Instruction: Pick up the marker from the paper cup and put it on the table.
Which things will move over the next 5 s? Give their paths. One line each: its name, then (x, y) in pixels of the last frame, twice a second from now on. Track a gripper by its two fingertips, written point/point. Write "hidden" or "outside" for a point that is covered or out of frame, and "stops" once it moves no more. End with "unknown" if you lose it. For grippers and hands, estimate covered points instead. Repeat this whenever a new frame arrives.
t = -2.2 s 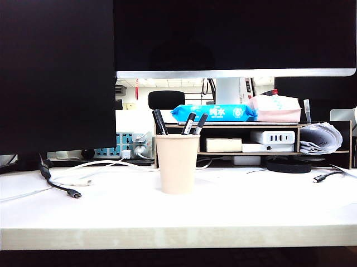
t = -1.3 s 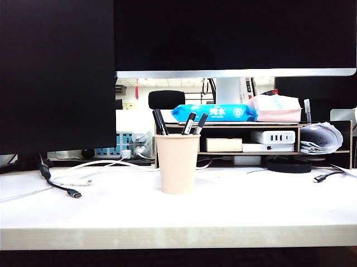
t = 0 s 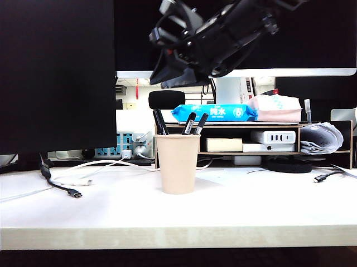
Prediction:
black marker: (169, 149) (169, 149) (169, 149) (170, 149) (171, 149) (173, 149) (175, 112) (203, 90) (286, 130) (278, 158) (280, 174)
robot's right gripper: (149, 82)/(160, 86) (143, 87)/(163, 93) (144, 107)/(165, 111) (145, 116)/(165, 119) (154, 116)/(160, 117) (154, 116)/(159, 116) (156, 84)/(160, 85) (192, 22)/(197, 23) (266, 102)/(270, 103) (250, 140)/(254, 142) (253, 160)/(259, 162)

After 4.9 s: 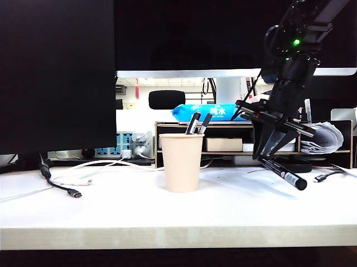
black marker: (282, 172) (270, 184) (266, 185) stops
robot's left gripper: (2, 117)/(2, 117) (2, 117)/(2, 117) (2, 117)/(2, 117) (2, 117)/(2, 117) (2, 117)/(2, 117) (2, 117)/(2, 117) (1, 117)/(1, 117) (1, 117)/(1, 117) (2, 117)/(2, 117) (2, 117)/(2, 117) outside
robot's right gripper: (255, 161)/(260, 163) (250, 157)/(257, 160) (263, 40)/(264, 40) (289, 38)/(289, 39) (299, 48)/(300, 48) outside outside outside outside stops

